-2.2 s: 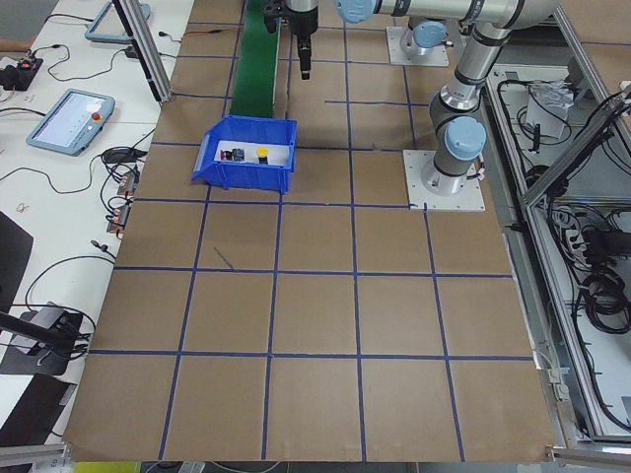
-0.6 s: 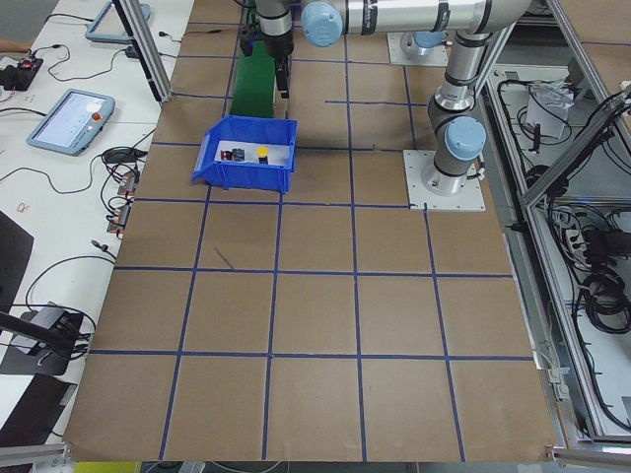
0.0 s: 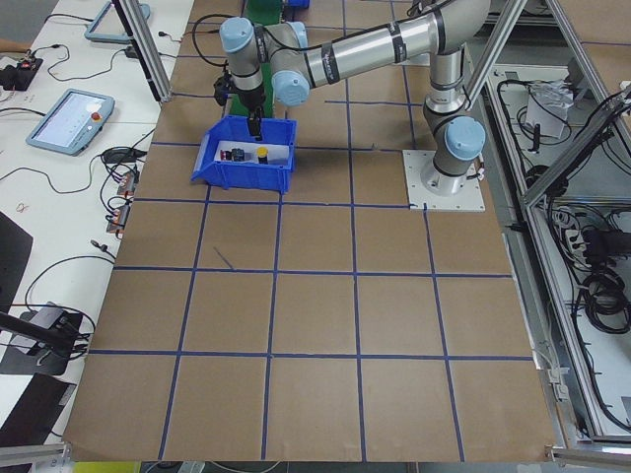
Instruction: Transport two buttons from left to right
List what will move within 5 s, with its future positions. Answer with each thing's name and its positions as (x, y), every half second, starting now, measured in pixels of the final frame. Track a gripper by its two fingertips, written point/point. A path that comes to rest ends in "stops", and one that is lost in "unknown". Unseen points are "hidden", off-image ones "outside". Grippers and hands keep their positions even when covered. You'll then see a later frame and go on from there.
yellow push button: (262, 155) (262, 155) (262, 154) (261, 151) (259, 148) (258, 122) (257, 95) (256, 96) (255, 101) stops
robot's left gripper: (261, 137)/(263, 116) (259, 154)/(261, 133) (261, 160)/(263, 140) (260, 160)/(262, 146) (257, 149)/(257, 140) (252, 110)/(252, 101) (255, 93)/(255, 84) (254, 101)/(254, 93) (252, 107)/(252, 99) (250, 106)/(251, 97) (248, 103)/(248, 86)

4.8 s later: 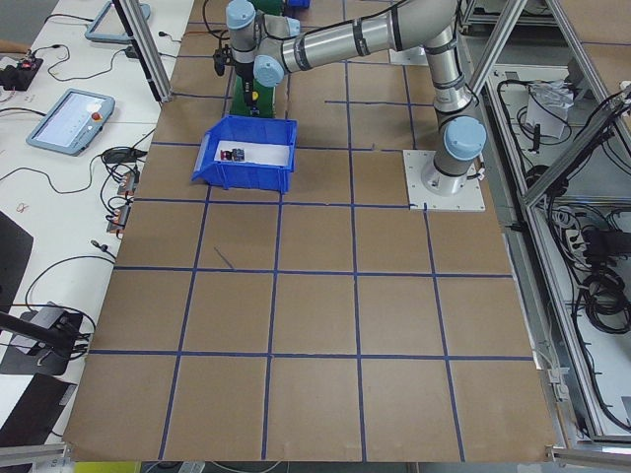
yellow push button: (254, 102) hidden hidden hidden hidden hidden hidden (254, 82) (255, 80) (255, 77) hidden
red push button: (233, 155) (233, 155) (233, 155) (233, 155) (233, 155) (233, 155) (233, 155) (233, 155) (232, 154) (232, 154) (241, 133)
robot's left gripper: (250, 105)/(250, 92) (241, 98)/(242, 78) (238, 110)/(237, 91) (231, 137)/(232, 116) (223, 156)/(226, 135) (219, 163)/(221, 142) (217, 164)/(219, 145) (218, 165)/(219, 146) (220, 166)/(220, 148) (221, 162)/(221, 152) (221, 147)/(222, 137)

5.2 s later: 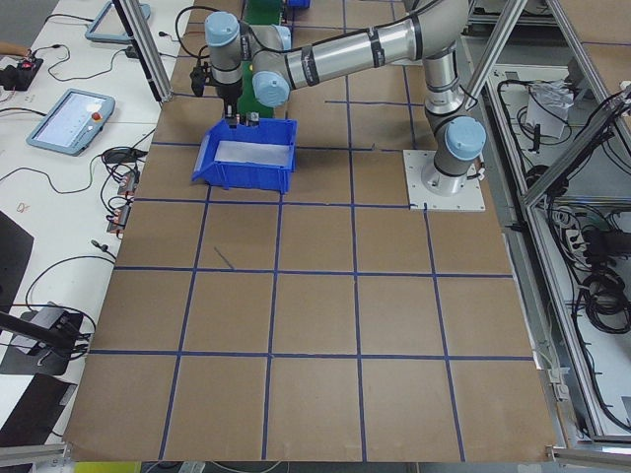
red push button: (246, 119) (256, 90) (259, 78) (258, 80) (258, 81) (253, 83) (244, 84) (246, 87) (248, 91) (250, 95) (244, 95)
robot's left gripper: (229, 132)/(229, 123) (243, 98)/(244, 88) (246, 78)/(248, 69) (244, 79)/(246, 70) (244, 82)/(247, 73) (245, 81)/(248, 73) (232, 81)/(236, 73) (232, 83)/(235, 76) (237, 91)/(241, 84) (237, 91)/(241, 84) (238, 90)/(244, 77)

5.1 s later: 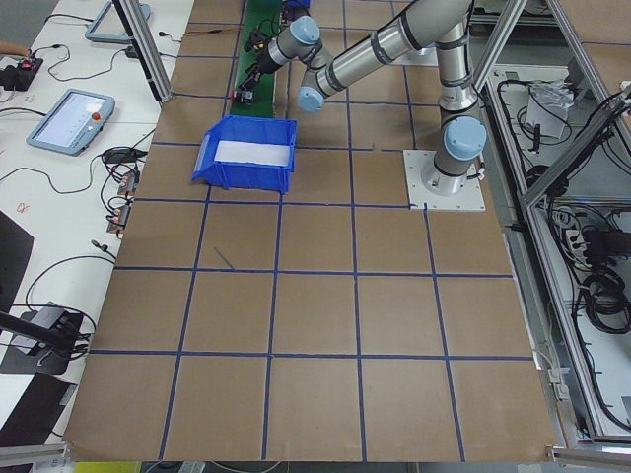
red push button: (243, 96) (243, 94) (243, 92) (244, 89) (244, 87) (244, 85) (245, 83) (246, 81) (246, 78) stops
robot's left gripper: (239, 89)/(245, 75) (253, 82)/(259, 67) (287, 73)/(292, 56) (307, 65)/(311, 48) (309, 68)/(310, 50) (309, 69)/(310, 50) (308, 70)/(309, 51) (307, 68)/(308, 49) (306, 73)/(306, 54) stops
robot's right gripper: outside outside (275, 2)/outside (266, 13)/(269, 1) (266, 26)/(269, 14) (266, 34)/(269, 22) (263, 38)/(266, 26) (261, 40)/(263, 28) (261, 33)/(262, 27) (264, 11)/(265, 5) outside

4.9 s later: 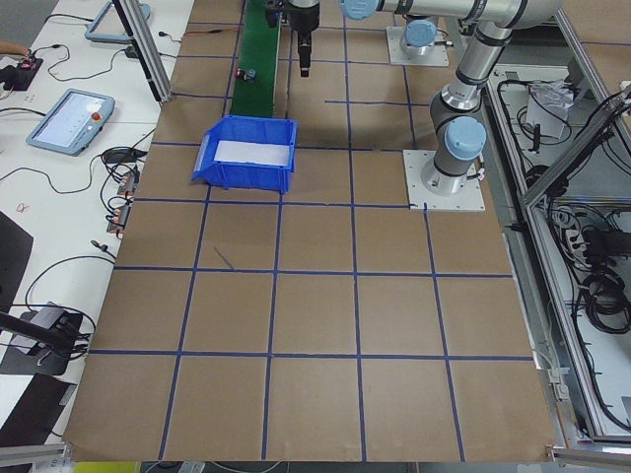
red push button: (246, 75) (246, 72) (246, 71) (247, 68) (247, 66) (247, 64) (248, 62) (248, 60) (248, 58) stops

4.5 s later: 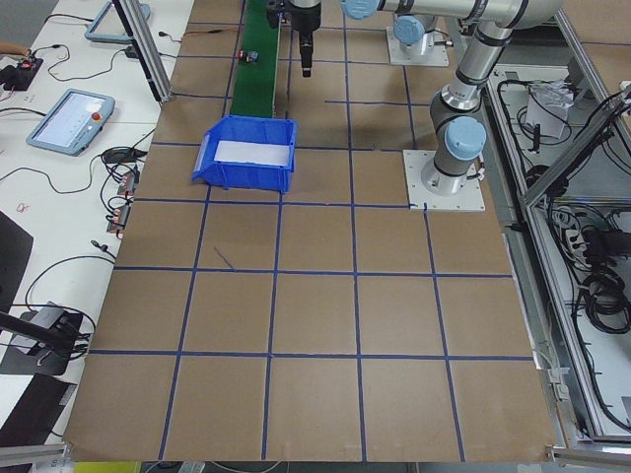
red push button: (248, 56) (249, 54) (249, 52) (249, 50) (250, 48) (250, 46) (251, 42) (251, 37) (251, 34) hidden hidden
robot's right gripper: outside outside outside (258, 14)/(262, 1) (257, 34)/(262, 21) (253, 43)/(258, 30) (250, 50)/(254, 37) (251, 50)/(254, 40) (259, 15)/(261, 10) outside outside

